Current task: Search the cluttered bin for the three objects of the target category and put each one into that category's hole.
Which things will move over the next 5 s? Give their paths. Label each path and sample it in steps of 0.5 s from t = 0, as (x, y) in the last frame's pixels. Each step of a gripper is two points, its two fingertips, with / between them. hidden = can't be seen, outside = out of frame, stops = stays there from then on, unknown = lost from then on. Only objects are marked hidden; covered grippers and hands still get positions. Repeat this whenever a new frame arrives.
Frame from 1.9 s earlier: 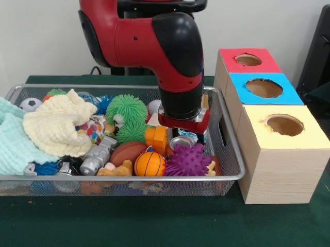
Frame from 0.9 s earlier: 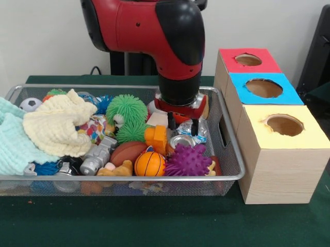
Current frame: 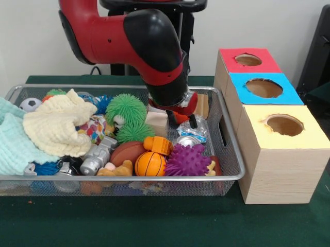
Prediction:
crushed clear plastic bottle: (193, 129) (195, 128) (195, 129) (195, 129) (195, 129) (195, 129) (192, 131) (186, 131) (181, 128) (177, 123) (178, 113)
gripper: (188, 128)/(173, 125) (204, 123)/(190, 120) (204, 129)/(189, 128) (204, 129)/(189, 128) (204, 129)/(188, 128) (198, 129)/(188, 129) (197, 130)/(187, 129) (188, 135)/(178, 134) (182, 133)/(171, 131) (179, 128)/(168, 126) (180, 105)/(174, 104)

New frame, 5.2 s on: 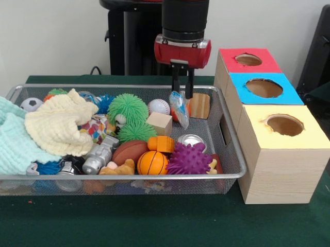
crushed clear plastic bottle: (179, 108) (189, 100) (205, 91) (224, 80) (238, 70) (256, 61) (265, 58) (262, 63) (257, 70) stops
gripper: (182, 97)/(177, 96) (186, 88)/(182, 87) (209, 78)/(205, 78) (226, 65)/(222, 65) (238, 55)/(233, 54) (257, 44)/(252, 44) (266, 38)/(265, 38) (260, 42)/(260, 42) (253, 47)/(253, 47) (246, 51)/(246, 51) (246, 53)/(246, 53)

